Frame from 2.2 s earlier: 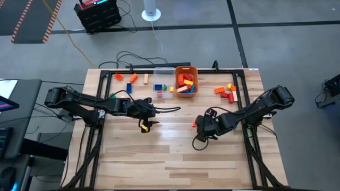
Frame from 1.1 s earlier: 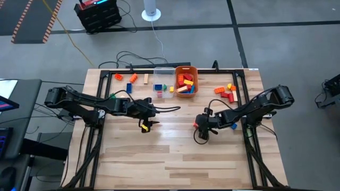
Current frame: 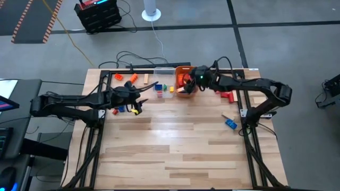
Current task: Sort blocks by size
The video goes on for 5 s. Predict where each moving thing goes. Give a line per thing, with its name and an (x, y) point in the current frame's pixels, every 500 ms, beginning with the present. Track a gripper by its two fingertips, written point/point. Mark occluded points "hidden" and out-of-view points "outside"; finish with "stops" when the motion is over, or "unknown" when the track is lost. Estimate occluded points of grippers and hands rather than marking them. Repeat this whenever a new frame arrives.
long orange brick: (219, 90) (219, 90) (219, 90) hidden hidden hidden hidden (191, 90) (192, 91) stops
robot's right gripper: (184, 80)/(188, 75) (205, 90)/(208, 84) (216, 95)/(216, 87) (219, 94)/(218, 87) (219, 95)/(219, 89) (216, 93)/(216, 88) (187, 84)/(188, 79) (202, 86)/(205, 79) (222, 98)/(223, 90) (225, 100)/(225, 93) (224, 99)/(223, 95)

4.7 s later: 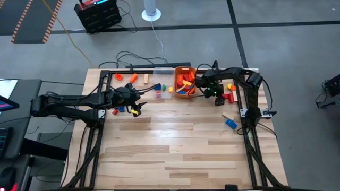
large red block: (225, 96) (228, 97) hidden (186, 85) (186, 87) stops
large red cylinder: (231, 98) (233, 103) (236, 110) stops
long orange brick: (133, 78) (133, 78) (133, 78) (133, 78) (133, 78) (133, 78) (133, 78) (133, 78) (136, 78) (156, 78) (175, 83)
robot's left gripper: (145, 94)/(147, 102) (145, 94)/(147, 102) (145, 94)/(147, 102) (142, 95)/(145, 103) (129, 85)/(134, 90) (131, 79)/(137, 83) (131, 75)/(136, 79) (132, 78)/(136, 82) (133, 84)/(134, 85) (153, 78)/(154, 80) (175, 79)/(176, 82)
robot's right gripper: (224, 101)/(223, 94) (226, 100)/(226, 96) (208, 91)/(209, 87) (187, 89)/(189, 83) (184, 89)/(186, 82) (176, 93)/(178, 84) (178, 98)/(180, 89) (179, 94)/(181, 85) (184, 95)/(187, 87) (189, 88)/(194, 81) (194, 82)/(201, 75)

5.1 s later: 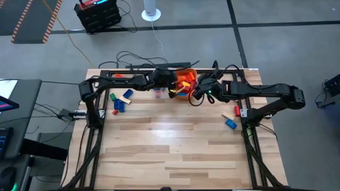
small orange brick: (118, 77) hidden hidden hidden (118, 77) hidden (145, 89) stops
robot's left gripper: (179, 80)/(180, 83) (169, 79)/(171, 85) (127, 74)/(131, 79) (122, 74)/(123, 80) (117, 73)/(119, 77) (118, 80)/(120, 84) (120, 90)/(121, 95) (138, 85)/(140, 89) (145, 89)/(147, 94) (147, 85)/(149, 94) (148, 86)/(150, 94)

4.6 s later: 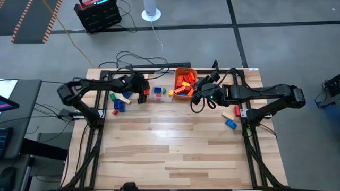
small orange brick: (147, 91) (147, 91) (147, 91) (154, 87) (163, 89) (167, 94) stops
robot's left gripper: (147, 85)/(149, 94) (148, 86)/(149, 94) (145, 89)/(146, 94) (155, 83)/(157, 89) (160, 82)/(162, 90) (138, 94)/(141, 102) (116, 102)/(120, 109) (110, 110)/(115, 116) (115, 111)/(119, 115) (118, 113)/(119, 113) (125, 112)/(125, 112)

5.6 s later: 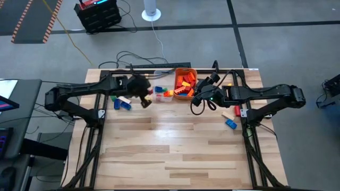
small red block: (150, 92) (156, 93) (162, 94) (164, 94) (164, 94) (164, 94) (164, 94) (164, 94) hidden hidden (164, 94)
long blue brick: (126, 106) (126, 106) (126, 106) hidden hidden hidden hidden hidden (175, 90) (178, 92) (182, 93)
robot's left gripper: (150, 91)/(150, 91) (159, 81)/(160, 82) (134, 93)/(135, 99) (124, 101)/(122, 107) (129, 103)/(125, 111) (128, 105)/(124, 112) (127, 105)/(126, 108) (157, 109)/(156, 113) (178, 89)/(178, 93) (182, 85)/(183, 92) (154, 80)/(156, 88)
robot's right gripper: (192, 87)/(198, 79) (193, 88)/(199, 80) (193, 88)/(199, 80) (193, 87)/(199, 80) (193, 87)/(198, 80) (193, 87)/(198, 80) (193, 87)/(199, 80) (204, 85)/(209, 80) (213, 79)/(218, 76) stops

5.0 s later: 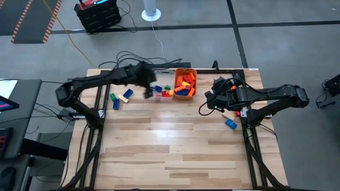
dark blue rectangular block: (128, 94) (128, 94) (128, 94) (128, 94) hidden (155, 81) (174, 87) (180, 91) stops
robot's left gripper: (154, 80)/(156, 88) (129, 83)/(134, 88) (129, 85)/(134, 91) (127, 92)/(132, 97) (132, 92)/(134, 94) (156, 79)/(157, 82) (179, 83)/(181, 87) (165, 87)/(167, 96) (128, 96)/(132, 104) (124, 95)/(124, 104) (125, 98)/(124, 105)

